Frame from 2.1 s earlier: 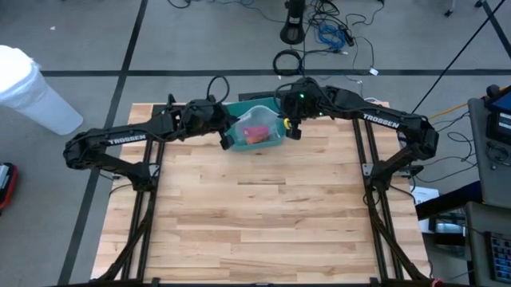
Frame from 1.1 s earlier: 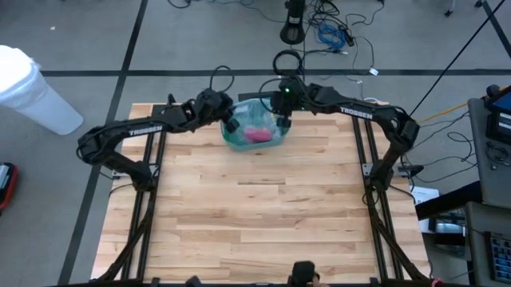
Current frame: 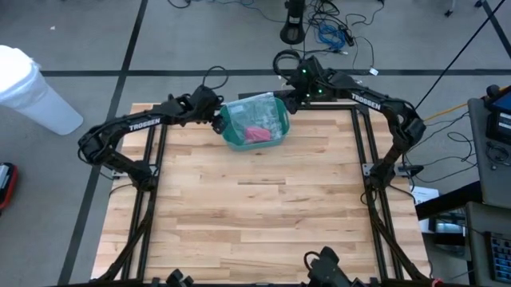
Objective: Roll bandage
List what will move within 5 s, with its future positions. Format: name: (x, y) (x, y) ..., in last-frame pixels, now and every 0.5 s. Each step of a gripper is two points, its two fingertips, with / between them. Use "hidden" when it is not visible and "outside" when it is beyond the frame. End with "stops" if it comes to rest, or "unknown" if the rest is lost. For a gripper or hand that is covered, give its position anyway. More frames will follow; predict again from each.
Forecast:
clear plastic bag with bandage rolls: (254, 118) (253, 119) (255, 131) (258, 143) (258, 179) (260, 205) stops
green plastic basket: (254, 124) (253, 124) (255, 136) (258, 147) (257, 187) (263, 210) stops
robot's left gripper: (215, 111)/(222, 118) (213, 116)/(221, 123) (219, 121)/(220, 122) (221, 138)/(221, 139) (223, 159)/(223, 160) (220, 175)/(220, 175) (218, 180)/(218, 181) (224, 179)/(224, 179) (221, 177)/(221, 178) (213, 178)/(213, 178) (217, 176)/(217, 176)
robot's right gripper: (285, 103)/(290, 97) (280, 114)/(284, 110) (286, 121)/(286, 121) (285, 138)/(285, 138) (283, 165)/(285, 162) (279, 171)/(284, 165) (295, 168)/(297, 161) (314, 157)/(314, 157) (330, 156)/(330, 156) (326, 171)/(326, 171) (320, 170)/(320, 170)

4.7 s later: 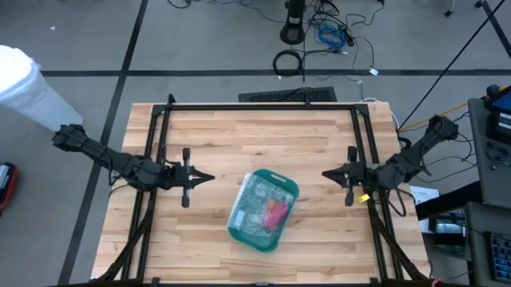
robot's left gripper: (214, 178)/(214, 178) (218, 174)/(218, 174) (214, 169)/(214, 170) (209, 171)/(209, 171) (208, 173)/(208, 174) (203, 171)/(203, 171) stops
robot's right gripper: (323, 174)/(323, 174) (318, 168)/(318, 168) (317, 163)/(317, 163) (321, 164)/(321, 164) (322, 166)/(322, 166) (322, 167)/(322, 167) (321, 167)/(321, 167) stops

